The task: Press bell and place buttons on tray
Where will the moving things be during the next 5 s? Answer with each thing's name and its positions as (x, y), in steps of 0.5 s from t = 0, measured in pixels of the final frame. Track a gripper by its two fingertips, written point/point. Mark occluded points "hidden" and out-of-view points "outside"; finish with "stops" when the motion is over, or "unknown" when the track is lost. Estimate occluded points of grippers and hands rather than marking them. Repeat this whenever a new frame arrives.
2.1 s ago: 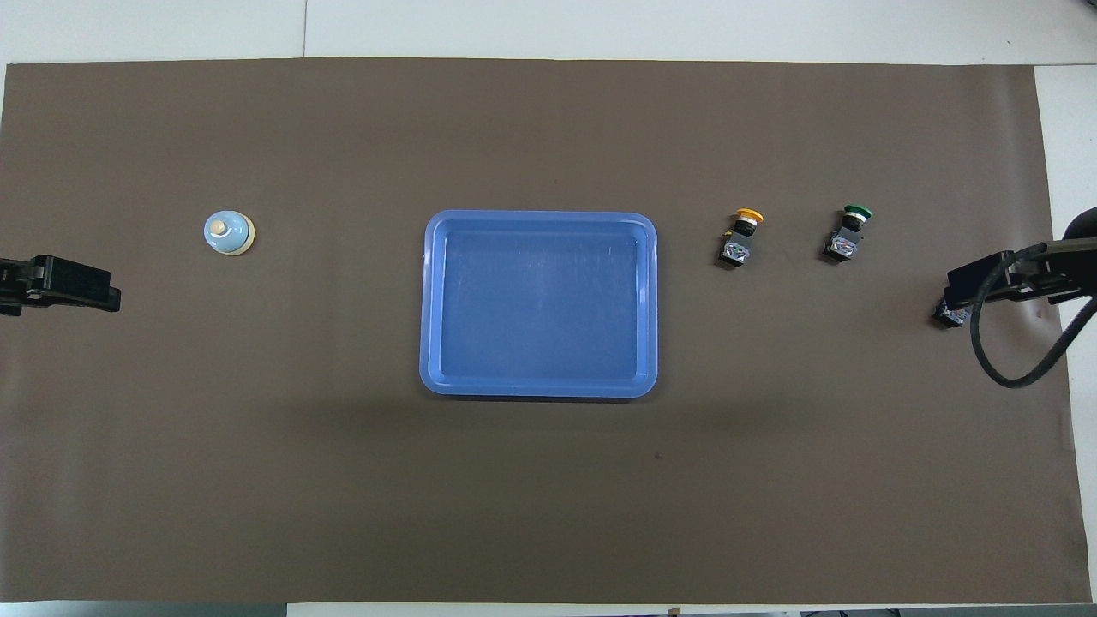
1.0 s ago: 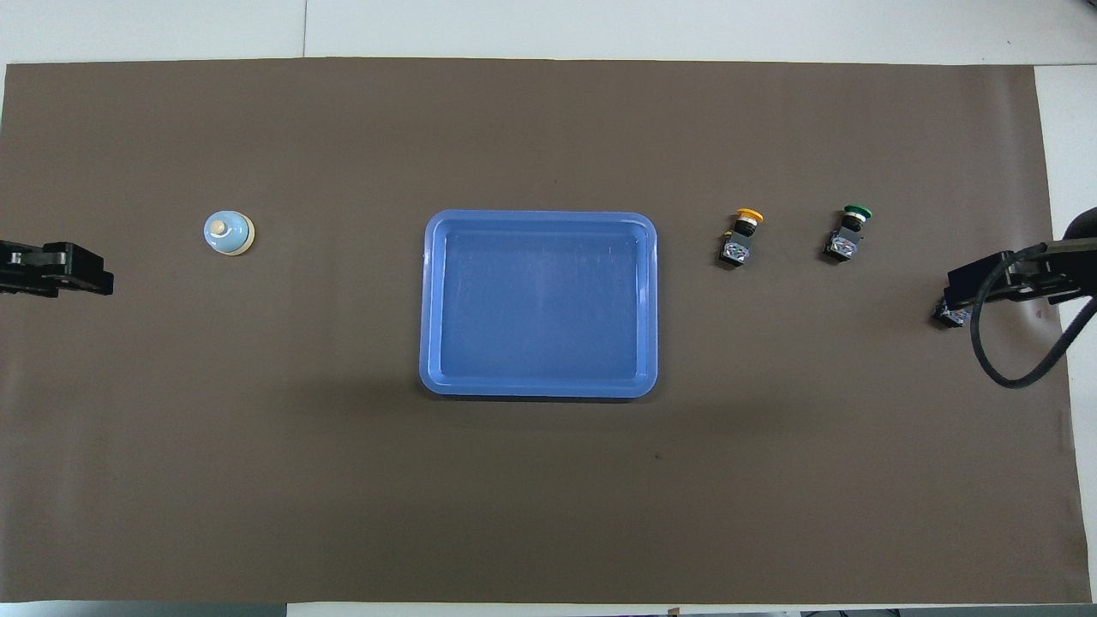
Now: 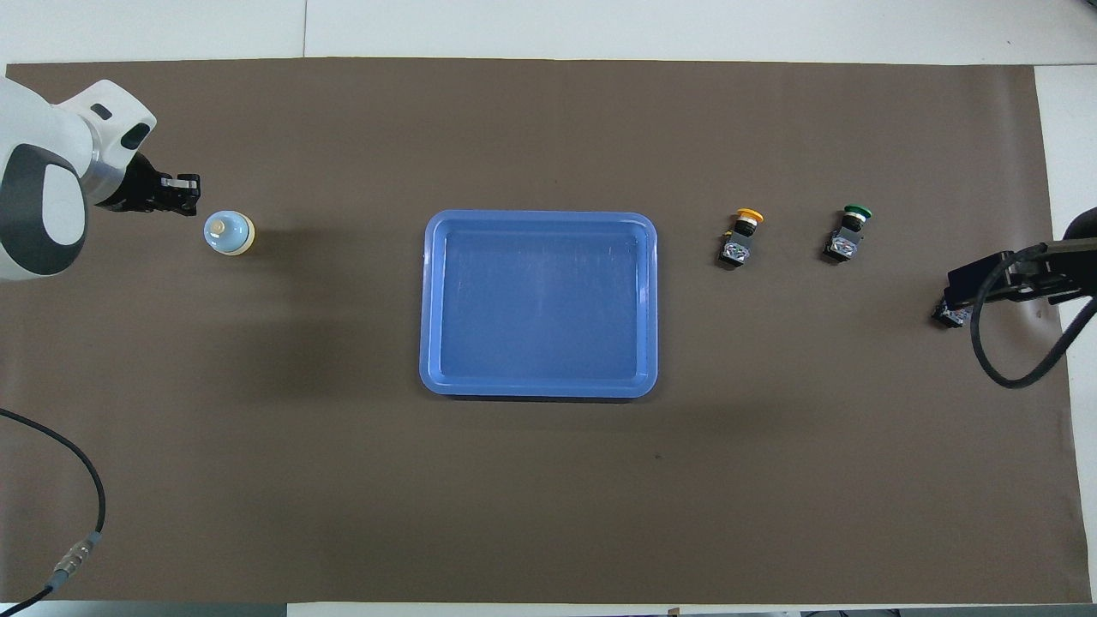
robot's left gripper: (185, 205)/(184, 205) (203, 218)/(202, 218) (210, 223)/(210, 224) (177, 213)/(176, 213) (77, 236)/(45, 239) (51, 279)/outside (85, 282)/outside (108, 292)/(13, 296) (110, 295)/(16, 293) (109, 296)/(15, 293) (100, 296)/(5, 294)
robot's right gripper: (1051, 292)/(955, 298) (1051, 292)/(955, 298) (1051, 292)/(955, 298) (1051, 292)/(955, 298) (1051, 292)/(955, 298) (1057, 292)/(961, 297) (1059, 292)/(963, 297) (1054, 292)/(957, 297) (991, 284)/(902, 280) (867, 262)/(795, 249) (800, 257)/(738, 244)

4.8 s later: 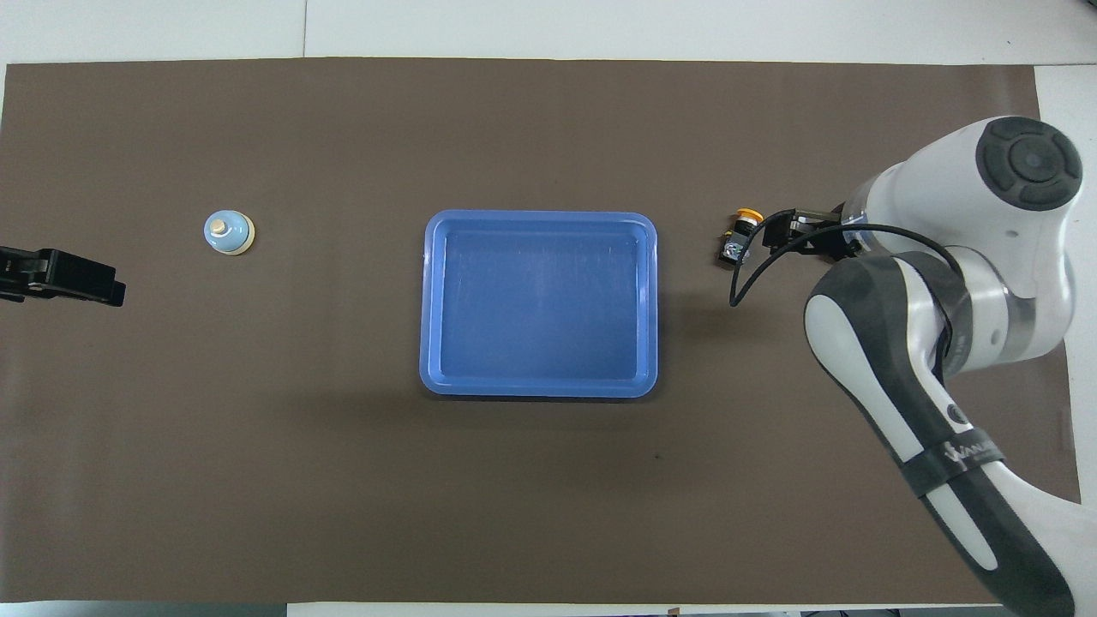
yellow push button: (740, 238) (740, 238) (740, 238) (740, 235) (739, 231) hidden (598, 290) stops
robot's right gripper: (818, 262)/(753, 249) (773, 245)/(714, 234) (762, 244)/(705, 233) (744, 240)/(719, 236) (742, 222)/(716, 218) (637, 245)/(608, 243) (607, 283)/(582, 281) (611, 297)/(586, 295) (632, 291)/(581, 284) (762, 229)/(697, 208) (879, 223)/(815, 201)

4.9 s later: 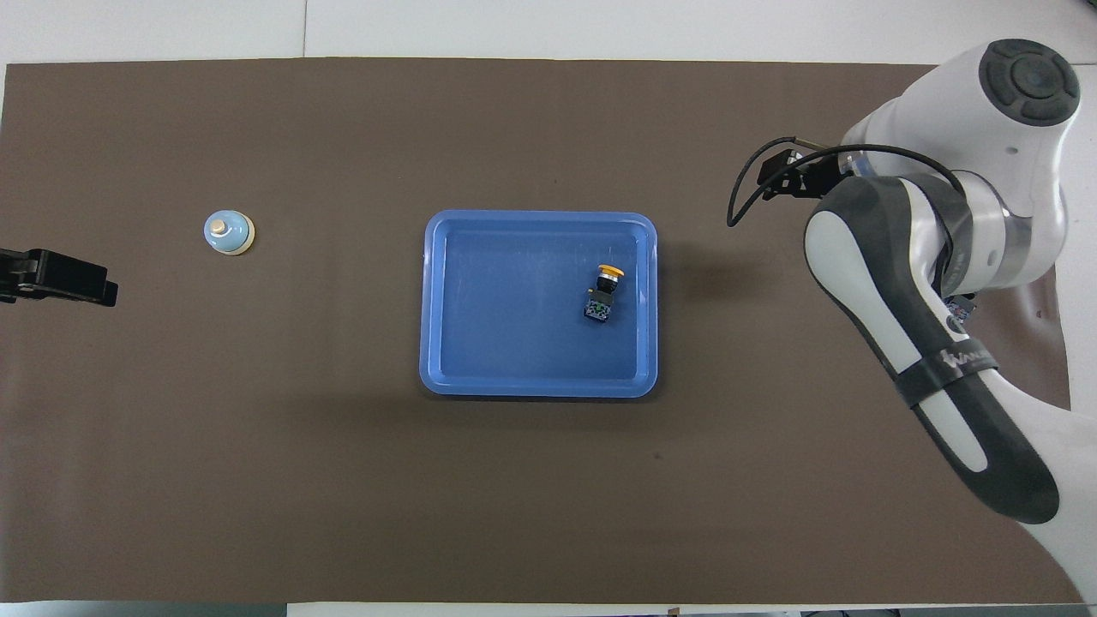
green push button: hidden (847, 233) (847, 233) (845, 231) (826, 218) hidden hidden hidden hidden (538, 302) (538, 302)
robot's right gripper: (861, 220)/(797, 197) (889, 235)/(830, 212) (873, 249)/(818, 227) (853, 243)/(829, 234) (848, 224)/(822, 216) (731, 224)/(702, 218) (561, 275)/(533, 270) (541, 294)/(514, 291) (549, 310)/(524, 307) (587, 294)/(528, 278) (775, 208)/(709, 179)

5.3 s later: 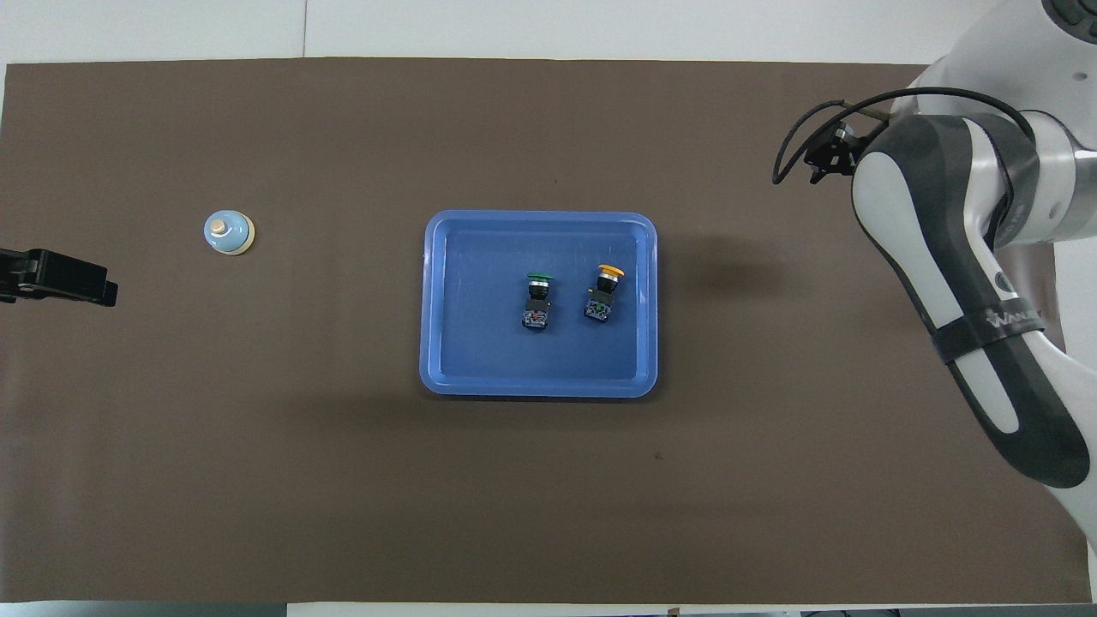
red push button: hidden (960, 300) (960, 300) (960, 300) (956, 296) (930, 269) (848, 228) hidden hidden hidden hidden
robot's right gripper: (887, 203)/(818, 177) (976, 250)/(909, 227) (992, 292)/(932, 266) (988, 306)/(931, 281) (964, 306)/(937, 296) (957, 273)/(926, 265) (809, 236)/(777, 228) (602, 270)/(572, 261) (510, 308)/(482, 301) (494, 324)/(467, 318) (493, 328)/(444, 317)

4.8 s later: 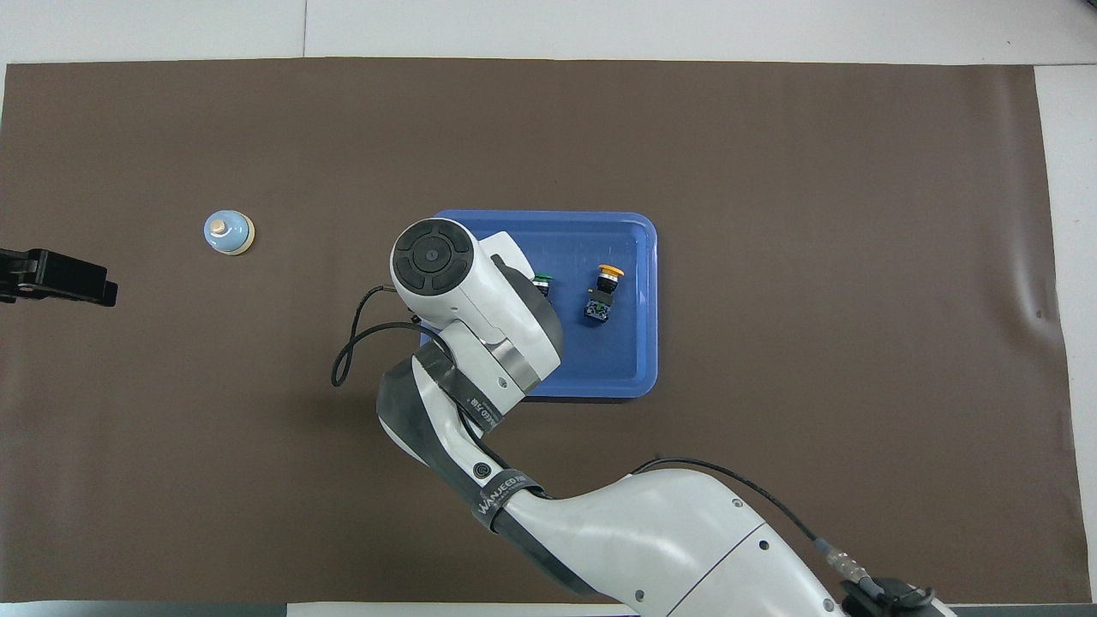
robot's left gripper: (100, 296)/(5, 294) (100, 296)/(5, 294) (100, 296)/(5, 294) (100, 295)/(5, 296) (121, 255)/(99, 256) (191, 217)/(190, 217) (195, 212)/(195, 212) (212, 226)/(211, 226) (210, 228)/(210, 228) (154, 207)/(106, 209) (102, 253)/(9, 257)
robot's right gripper: (484, 327)/(451, 320) (516, 313)/(456, 298) (678, 229)/(610, 202) (842, 196)/(766, 177) (987, 196)/(903, 188) outside/(1003, 253) (1094, 281)/(995, 278) stops

